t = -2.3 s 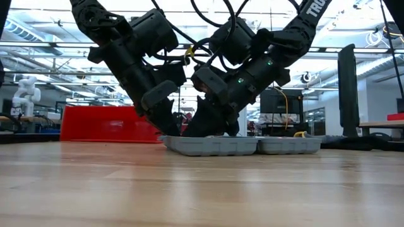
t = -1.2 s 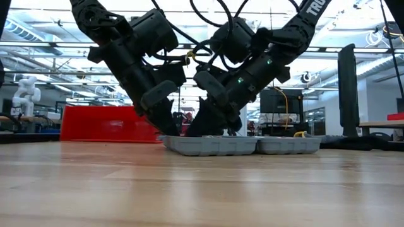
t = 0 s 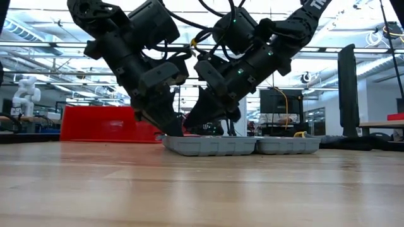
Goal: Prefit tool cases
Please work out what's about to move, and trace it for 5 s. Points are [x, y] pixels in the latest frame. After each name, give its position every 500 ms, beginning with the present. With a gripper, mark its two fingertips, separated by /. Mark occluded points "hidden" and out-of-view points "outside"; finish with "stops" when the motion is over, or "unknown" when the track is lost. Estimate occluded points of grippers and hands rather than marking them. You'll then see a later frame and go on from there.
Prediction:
robot's left gripper: [180, 141]/[180, 141] [177, 151]/[177, 151] [177, 151]/[177, 151] [177, 151]/[177, 151] [177, 152]/[177, 152] [176, 152]/[176, 152] [175, 153]/[175, 153] [180, 137]/[180, 137] [176, 87]/[176, 87] [154, 70]/[154, 70] [141, 92]/[141, 92]
robot's right gripper: [186, 126]/[186, 126] [184, 133]/[184, 133] [184, 133]/[184, 133] [186, 146]/[186, 146] [181, 140]/[181, 140] [194, 137]/[194, 137] [191, 143]/[191, 143] [192, 115]/[192, 115] [236, 88]/[236, 88] [311, 99]/[311, 99] [302, 104]/[302, 104]

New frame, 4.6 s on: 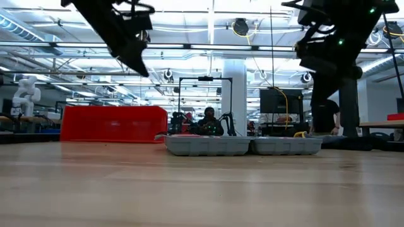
gray plastic tool case: [243, 145] [243, 145] [243, 145] [243, 145] [238, 145] [229, 145] [228, 145] [228, 135] [218, 125] [225, 127] [233, 143]
robot's left gripper: [149, 75]/[149, 75] [141, 92]/[141, 92] [151, 95]/[151, 95] [142, 140]/[142, 140] [147, 148]/[147, 148] [154, 146]/[154, 146] [156, 144]/[156, 144] [166, 116]/[166, 116] [172, 110]/[172, 110] [178, 103]/[178, 103] [179, 103]/[179, 103]
robot's right gripper: [313, 105]/[313, 105] [301, 104]/[301, 104] [295, 123]/[295, 123] [298, 146]/[298, 146] [291, 145]/[291, 145] [283, 142]/[283, 142] [282, 142]/[282, 142] [283, 142]/[283, 142] [265, 133]/[265, 133] [262, 131]/[262, 131] [300, 130]/[300, 130]

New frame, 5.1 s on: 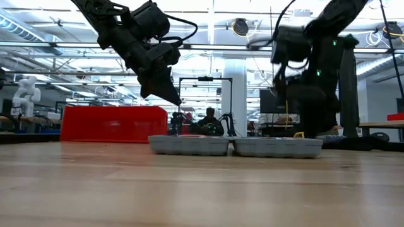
gray plastic tool case: [235, 146] [234, 146] [231, 144] [230, 141] [232, 137] [234, 134] [231, 127] [233, 125] [245, 132] [254, 138] [252, 138]
robot's left gripper: [180, 102]/[180, 102] [145, 133]/[145, 133] [156, 147]/[156, 147] [161, 139]/[161, 139] [163, 131]/[163, 131] [168, 122]/[168, 122] [188, 108]/[188, 108] [198, 102]/[198, 102] [215, 121]/[215, 121] [217, 124]/[217, 124] [216, 125]/[216, 125]
robot's right gripper: [307, 139]/[307, 139] [304, 152]/[304, 152] [293, 151]/[293, 151] [292, 151]/[292, 151] [291, 151]/[291, 151] [291, 150]/[291, 150] [274, 144]/[274, 144] [269, 141]/[269, 141] [270, 141]/[270, 141] [272, 137]/[272, 137] [265, 111]/[265, 111]

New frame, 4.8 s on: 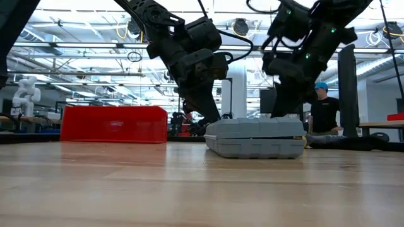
gray plastic tool case: [254, 138] [250, 139] [237, 138] [228, 138] stops
robot's left gripper: [217, 125]/[217, 125] [215, 127]/[215, 127] [205, 105]/[205, 105] [200, 103]/[200, 103] [199, 59]/[199, 59] outside outside outside outside [90, 2]/[90, 2] [99, 28]/[99, 28]
robot's right gripper: [273, 122]/[273, 122] [260, 132]/[260, 132] [251, 135]/[251, 135] [231, 131]/[231, 131] [233, 101]/[233, 101] [254, 12]/[254, 12] outside outside outside outside [327, 33]/[327, 33]

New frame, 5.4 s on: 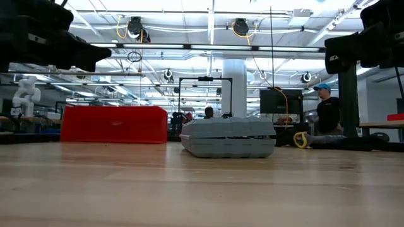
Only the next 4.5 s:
robot's right gripper: [325, 44]/[325, 44] [326, 62]/[326, 62] stops

